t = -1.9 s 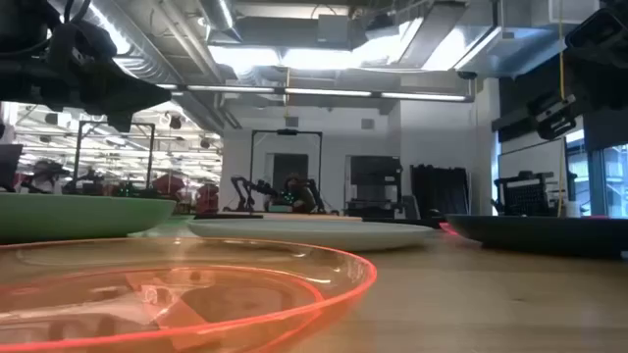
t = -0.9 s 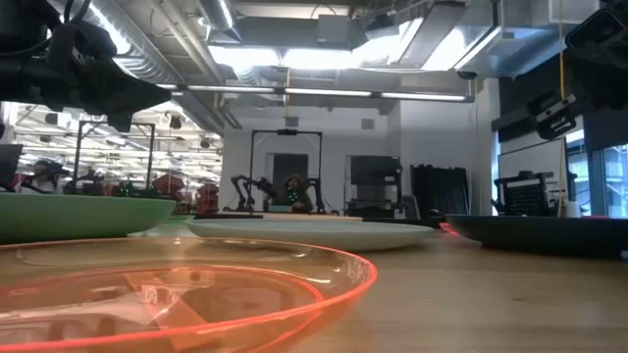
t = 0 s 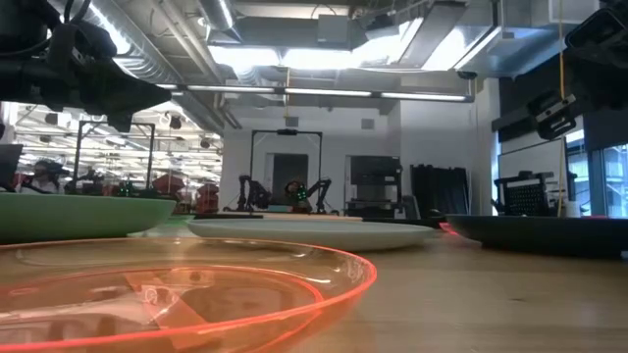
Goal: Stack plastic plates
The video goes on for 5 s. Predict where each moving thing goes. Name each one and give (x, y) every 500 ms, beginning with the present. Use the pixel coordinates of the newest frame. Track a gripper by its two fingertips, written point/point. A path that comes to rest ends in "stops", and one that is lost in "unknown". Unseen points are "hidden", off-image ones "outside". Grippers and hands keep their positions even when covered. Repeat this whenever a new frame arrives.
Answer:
robot's left gripper: (169, 97)/(169, 97) (169, 97)/(169, 97) (169, 97)/(169, 97) (171, 81)/(171, 81) (169, 38)/(169, 38) outside outside outside outside outside outside
robot's right gripper: (574, 59)/(574, 59) (574, 59)/(574, 59) (574, 58)/(574, 59) (525, 82)/(525, 82) (515, 64)/(514, 64) (491, 44)/(491, 44) (476, 5)/(475, 5) (536, 49)/(536, 50) (626, 153)/(584, 168) outside/(616, 223) outside

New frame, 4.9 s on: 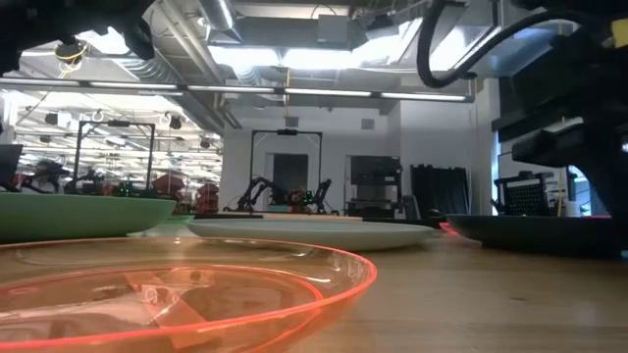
teal plate: hidden hidden hidden (431, 97) (310, 158) (310, 196) (309, 206) (307, 210) stops
robot's left gripper: outside outside outside outside outside outside outside outside outside (215, 13)/outside (185, 70)/(187, 57)
robot's right gripper: outside outside (578, 149)/(577, 150) (386, 96)/(386, 96) (338, 139)/(338, 139) (337, 188)/(337, 188) (334, 189)/(334, 189) (334, 201)/(335, 202) (343, 142)/(345, 147) (379, 79)/(371, 88) (369, 51)/(362, 59)

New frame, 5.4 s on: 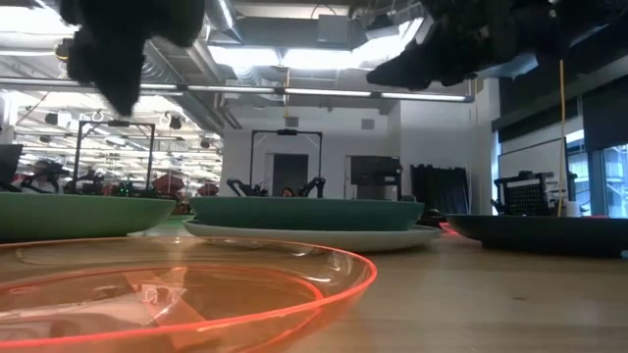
teal plate: (307, 213) (307, 213) (307, 213) (313, 213) (321, 212) (329, 212) (324, 212) (316, 212) (305, 213) stops
light green plate: (71, 217) (71, 217) (71, 217) (128, 194) (201, 166) (273, 138) (268, 143) (276, 146) (299, 153) (303, 186) (301, 200)
robot's left gripper: (122, 119)/(127, 107) (109, 183)/(116, 180) (113, 211)/(118, 214) (109, 216)/(110, 216) (149, 137)/(149, 137) (289, 108)/(289, 108) (274, 127)/(274, 127) (294, 77)/(294, 76) (281, 116)/(281, 115) (282, 124)/(278, 118) (298, 104)/(293, 100)
robot's right gripper: (375, 75)/(368, 80) (370, 79)/(365, 83) (371, 78)/(366, 84) (371, 77)/(366, 83) (371, 77)/(366, 83) (375, 87)/(369, 92) (369, 78)/(365, 82) (366, 69)/(363, 73) (369, 61)/(365, 66) (374, 64)/(368, 71) (382, 94)/(372, 103)

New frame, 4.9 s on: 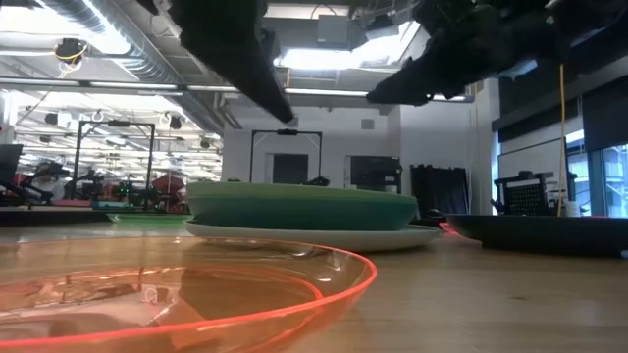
black plate: (549, 234) (549, 234) (549, 234) (549, 234) (547, 234) (518, 214) (431, 125) (335, 113) (311, 156) hidden hidden
robot's left gripper: (289, 115)/(283, 111) (289, 104)/(280, 100) (253, 47)/(242, 32) (256, 47)/(246, 31) (256, 48)/(246, 31) (260, 55)/(254, 41) (261, 57)/(256, 42) (204, 1)/outside (196, 29)/(183, 12) (195, 28)/(181, 11) (185, 7)/outside
robot's right gripper: (377, 91)/(368, 100) (440, 124)/(426, 135) (536, 106)/(508, 127) (621, 199)/(582, 199) (604, 246)/(586, 240) (580, 219)/(578, 218) (466, 115)/(466, 114) (361, 98)/(361, 97) (335, 178)/(335, 178) (338, 193)/(335, 189) (381, 56)/(364, 62)

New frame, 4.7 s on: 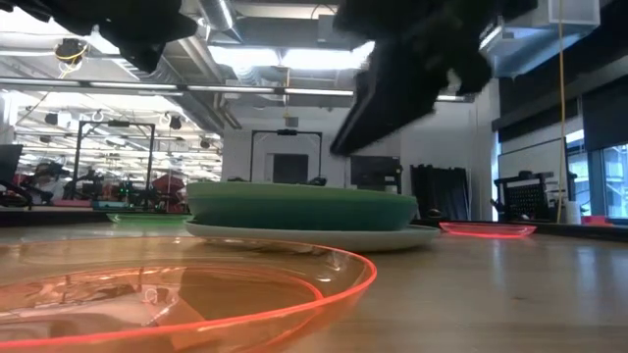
magenta plate: hidden hidden hidden hidden hidden hidden hidden hidden (93, 76) (264, 120) (301, 155)
robot's left gripper: (195, 26)/(181, 8) (122, 48)/(103, 24) outside outside outside outside outside outside (107, 105)/(107, 104) (222, 114)/(223, 114) (261, 149)/(262, 149)
robot's right gripper: (341, 150)/(335, 149) (398, 14)/(377, 23) outside outside outside outside outside outside/(414, 8) (460, 11)/(429, 25) (458, 9)/(427, 23) (437, 23)/(414, 36)

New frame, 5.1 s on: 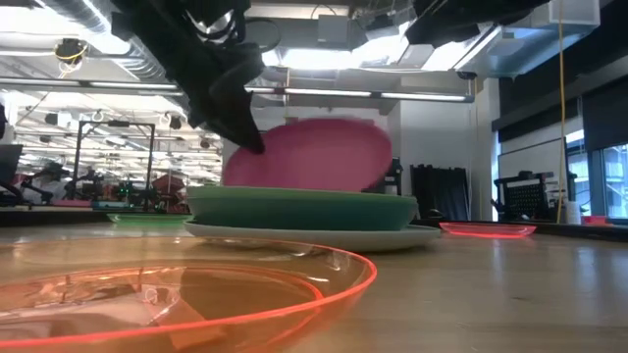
teal plate: (302, 214) (302, 214) (302, 214) (302, 214) (301, 214) (301, 214) (300, 214) (300, 214) (305, 214) (314, 214) (322, 215)
light green plate: (301, 202) (301, 202) (301, 202) (301, 202) (301, 201) (301, 201) (300, 201) (300, 201) (305, 201) (314, 200) (322, 200)
magenta plate: (306, 161) (301, 185) (301, 185) (301, 185) (299, 184) (299, 184) (298, 183) (298, 183) (306, 182) (319, 180) (333, 177)
peach plate: hidden hidden hidden hidden hidden (314, 167) (310, 143) (297, 149) hidden hidden hidden
robot's left gripper: (260, 151)/(262, 151) (269, 150)/(274, 149) (258, 194)/(265, 192) (269, 223)/(277, 221) (277, 224)/(278, 224) (287, 189)/(288, 189) (293, 126)/(293, 126) (285, 141)/(286, 141) (287, 149)/(288, 148) (277, 155)/(278, 150) (261, 85)/(259, 77)
robot's right gripper: (429, 27)/(409, 40) (418, 98)/(407, 107) (420, 137)/(414, 142) (420, 142)/(413, 145) (422, 144)/(416, 146) (423, 145)/(416, 147) (427, 148)/(420, 150) (436, 156)/(427, 156) (436, 157)/(427, 156) (437, 172)/(431, 171) (450, 147)/(447, 144)

